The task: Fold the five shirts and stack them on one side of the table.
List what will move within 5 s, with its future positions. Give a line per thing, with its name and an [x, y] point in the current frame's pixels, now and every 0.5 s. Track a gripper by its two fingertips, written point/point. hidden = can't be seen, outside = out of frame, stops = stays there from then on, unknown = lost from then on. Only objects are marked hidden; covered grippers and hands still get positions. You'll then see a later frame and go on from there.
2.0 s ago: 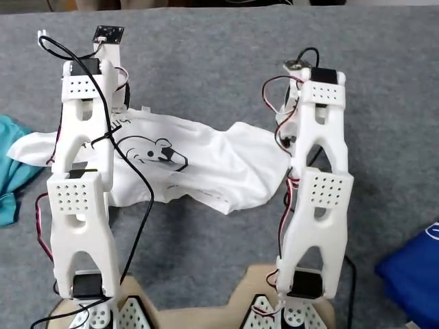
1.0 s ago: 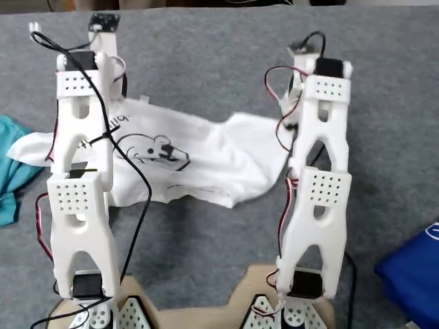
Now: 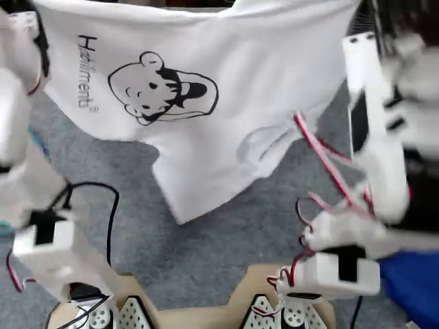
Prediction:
white printed T-shirt: [192, 86] [206, 106] [220, 126] [220, 136] [189, 145] [180, 143] [180, 135] [183, 127] [185, 126] [186, 135] [186, 146]
left gripper: [36, 8]/[29, 8] [22, 49]/[16, 51] [8, 90]/[3, 93] [21, 127]/[14, 130] [38, 119]/[32, 122] [52, 99]/[46, 101] [67, 83]/[61, 85] [80, 63]/[74, 65] [86, 57]/[81, 59] [89, 72]/[83, 74] [90, 91]/[85, 93]
right gripper: [358, 3]/[367, 3] [392, 24]/[399, 26] [427, 44]/[432, 48] [418, 10]/[427, 12] [323, 19]/[330, 17] [281, 30]/[287, 27] [261, 20]/[267, 18] [253, 9]/[259, 7] [254, 8]/[261, 6] [256, 34]/[262, 31] [256, 65]/[262, 63]

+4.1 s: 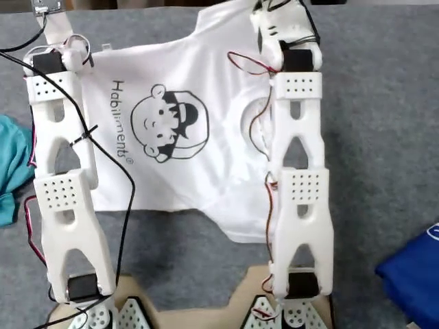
white printed T-shirt: [185, 126] [186, 137] [186, 148] [187, 156] [187, 158] [187, 161] [187, 165] [188, 168] [189, 170] stops
left gripper: [87, 56]/[82, 58] [89, 76]/[83, 78] [91, 95]/[85, 97] [90, 113]/[85, 115] [88, 131]/[82, 132] [89, 155]/[83, 156] [89, 175]/[84, 176] [87, 185]/[82, 185] [85, 194]/[80, 195] stops
right gripper: [255, 8]/[261, 6] [256, 40]/[262, 38] [256, 71]/[262, 69] [258, 89]/[264, 87] [262, 92]/[268, 90] [266, 119]/[272, 117] [269, 159]/[275, 156] [271, 181]/[278, 178] [273, 203]/[281, 199] [270, 212]/[285, 206] [267, 219]/[284, 212]

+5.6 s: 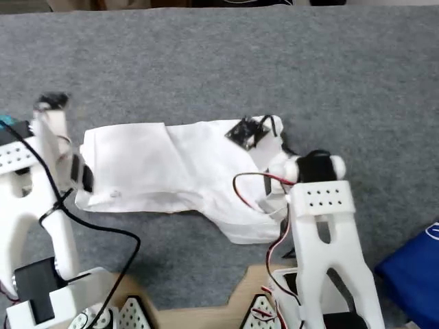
white printed T-shirt: [189, 171] [189, 171] [189, 171] [187, 170] [185, 166] stops
left gripper: [86, 191]/[69, 192] [103, 146]/[85, 150] [112, 139]/[95, 142] [107, 139]/[93, 141] [96, 128]/[85, 130] [84, 145]/[73, 149] [71, 170]/[59, 176] [57, 195]/[45, 203] [56, 203]/[43, 211] [57, 206]/[44, 214] [58, 210]/[45, 217]
right gripper: [269, 212]/[286, 206] [258, 156]/[277, 148] [251, 133]/[269, 126] [254, 129]/[268, 122] [262, 121]/[272, 116] [245, 143]/[257, 134] [223, 171]/[237, 157] [201, 199]/[218, 180] [199, 204]/[215, 187] [202, 203]/[216, 189] [206, 202]/[217, 191]

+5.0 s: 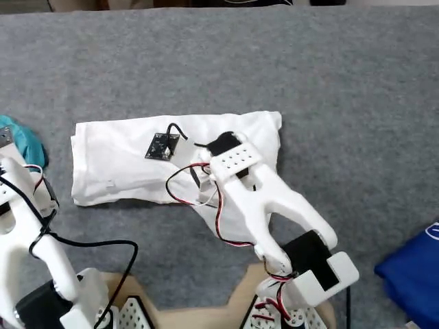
left gripper: [58, 210]/[45, 217] [58, 210]/[45, 217] [58, 211]/[46, 218] [56, 209]/[43, 216] [74, 192]/[59, 197] [108, 173]/[90, 175] [109, 177]/[94, 177] [98, 167]/[87, 168] [90, 157]/[82, 158] [95, 146]/[88, 147] [95, 139]/[89, 140]
right gripper: [206, 202]/[217, 191] [211, 207]/[220, 199] [203, 219]/[211, 211] [208, 217]/[219, 203] [223, 191]/[237, 174] [241, 150]/[256, 135] [248, 134]/[263, 124] [254, 120]/[269, 112] [260, 112]/[274, 106] [258, 125]/[273, 119] [258, 145]/[268, 140]

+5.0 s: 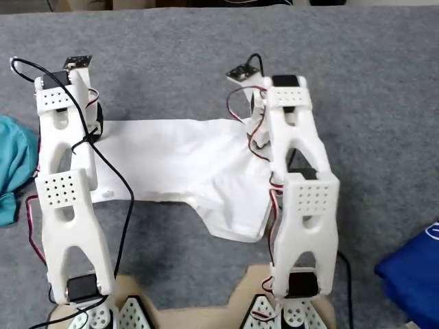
left gripper: [95, 139]/[89, 140] [88, 139]/[81, 141] [85, 132]/[75, 134] [87, 159]/[76, 162] [90, 186]/[77, 190] [92, 214]/[78, 218] [92, 216]/[79, 220] stops
right gripper: [258, 145]/[268, 140] [267, 143]/[275, 139] [245, 156]/[261, 145] [246, 185]/[261, 172] [247, 214]/[261, 200] [248, 243]/[261, 228] [246, 243]/[258, 230] [255, 240]/[263, 232] [261, 241]/[269, 233] [246, 256]/[256, 236] [233, 250]/[242, 233]

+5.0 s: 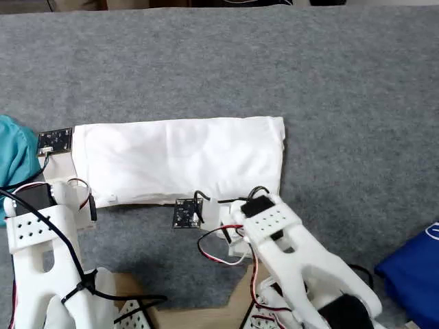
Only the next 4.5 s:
right gripper: [233, 250]/[242, 233] [232, 232]/[242, 215] [231, 213]/[242, 197] [230, 199]/[241, 184] [229, 206]/[238, 192] [227, 212]/[236, 200] [226, 230]/[234, 220] [225, 249]/[232, 240] [227, 252]/[234, 242] [230, 237]/[240, 223]

